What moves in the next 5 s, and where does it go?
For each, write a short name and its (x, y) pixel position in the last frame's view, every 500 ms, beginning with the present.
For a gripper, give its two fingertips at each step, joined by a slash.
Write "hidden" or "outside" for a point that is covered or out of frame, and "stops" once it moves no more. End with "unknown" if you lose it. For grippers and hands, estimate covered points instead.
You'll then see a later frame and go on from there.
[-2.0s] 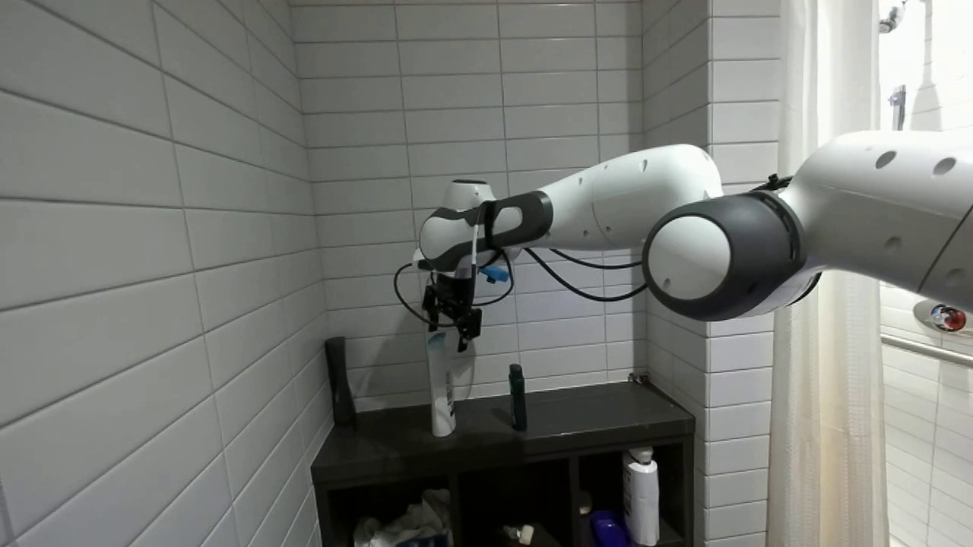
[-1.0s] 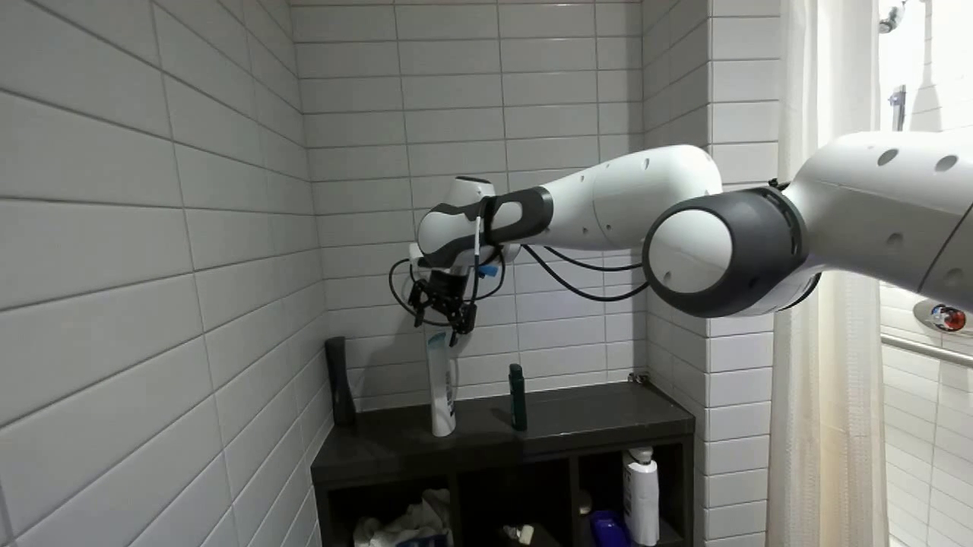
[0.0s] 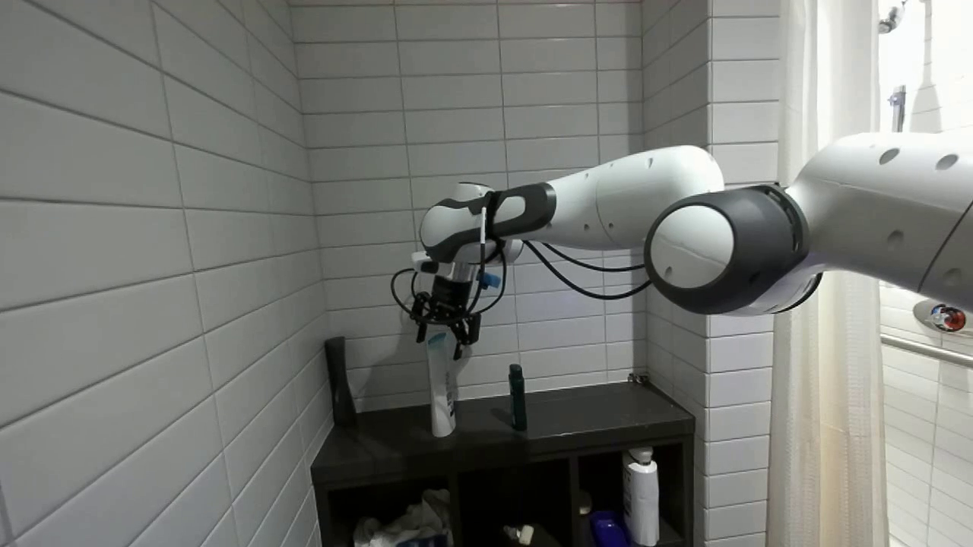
white shampoo bottle with blue cap: (441, 384) (444, 384) (446, 384) (447, 383) (449, 377) (449, 361) (446, 341) (442, 334) (436, 335) stops
gripper: (422, 343)/(456, 358) (434, 344)/(468, 358) (442, 352)/(461, 360) (444, 354)/(460, 361) (447, 350)/(462, 356) (450, 337)/(465, 343) (443, 314)/(458, 320) (437, 310)/(452, 317) (430, 312)/(445, 319) (424, 315)/(440, 321) (422, 315)/(439, 320)

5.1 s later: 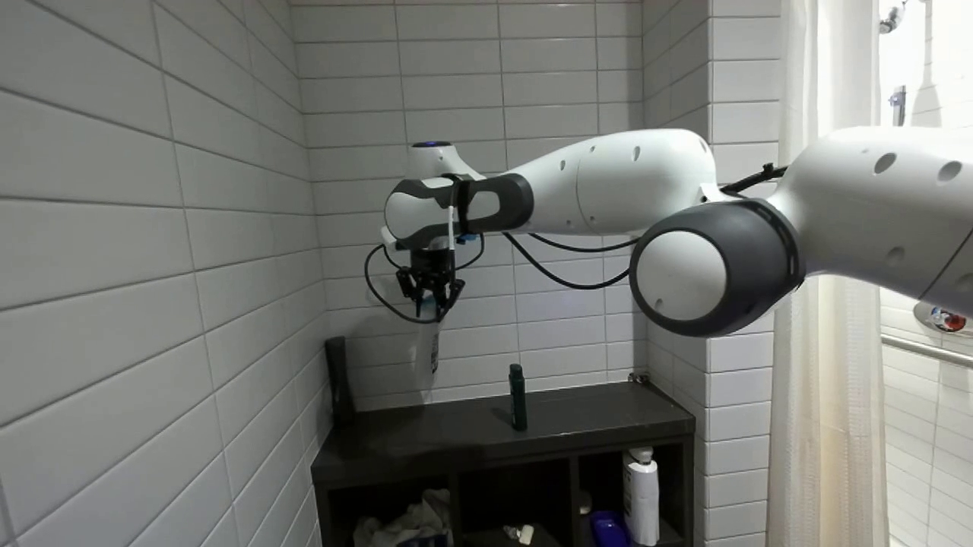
white shampoo bottle with blue cap: (429, 337) (434, 331) (445, 321) (449, 319) (453, 318) (455, 328) (458, 343) (460, 352) (455, 347) (459, 341) (461, 328)
gripper: (422, 315)/(439, 319) (427, 308)/(444, 313) (439, 297)/(455, 303) (444, 296)/(458, 302) (450, 292)/(461, 301) (456, 300)/(465, 309) (459, 318)/(467, 327) (464, 324)/(469, 333) (459, 321)/(460, 332) (459, 317)/(457, 328) (459, 304)/(457, 315)

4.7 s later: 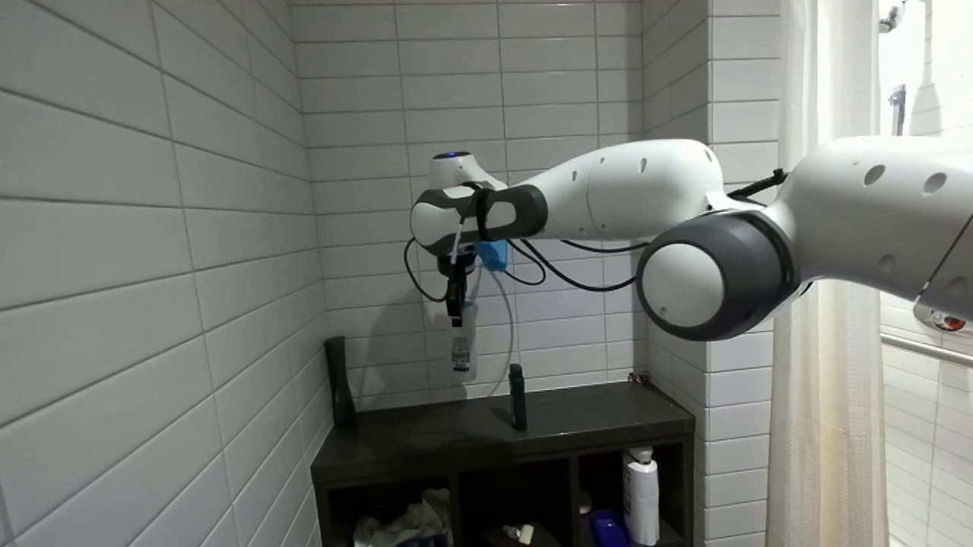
white shampoo bottle with blue cap: (462, 339) (461, 323) (449, 322) (447, 335) (449, 352) (451, 370) (461, 380) (464, 383) (464, 379) (461, 370) (449, 361)
gripper: (460, 314)/(458, 325) (458, 297)/(456, 309) (444, 290)/(443, 301) (441, 309)/(440, 319) (446, 325)/(446, 334) (454, 337)/(453, 345) (462, 347)/(461, 354) (467, 350)/(463, 357) (470, 349)/(464, 355) (462, 339)/(462, 348) (448, 332)/(455, 341)

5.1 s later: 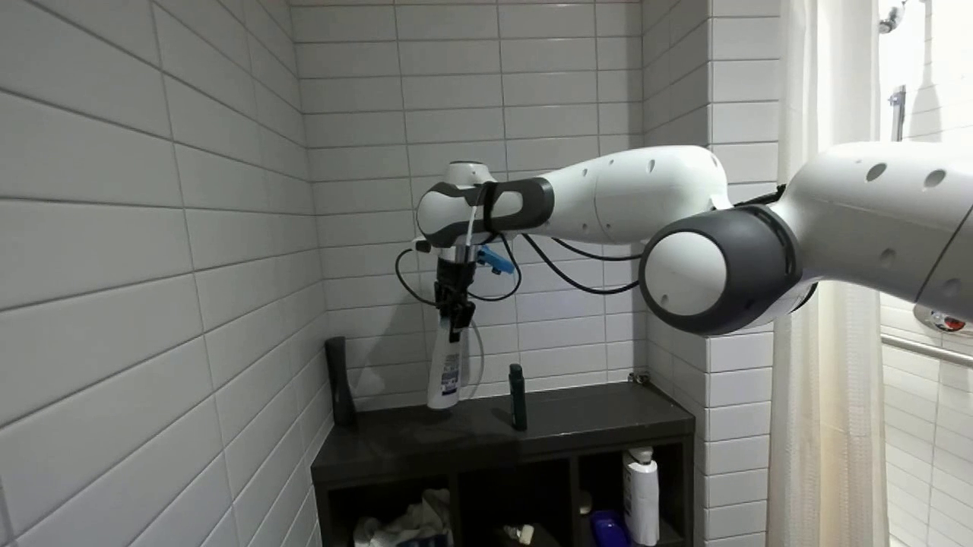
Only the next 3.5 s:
white shampoo bottle with blue cap: (447, 360) (452, 372) (456, 384) (458, 394) stops
gripper: (446, 332)/(454, 341) (444, 344)/(455, 352) (456, 351)/(467, 358) (457, 346)/(474, 356) (454, 327)/(479, 341) (454, 314)/(478, 328) (457, 301)/(480, 316) (459, 299)/(480, 314)

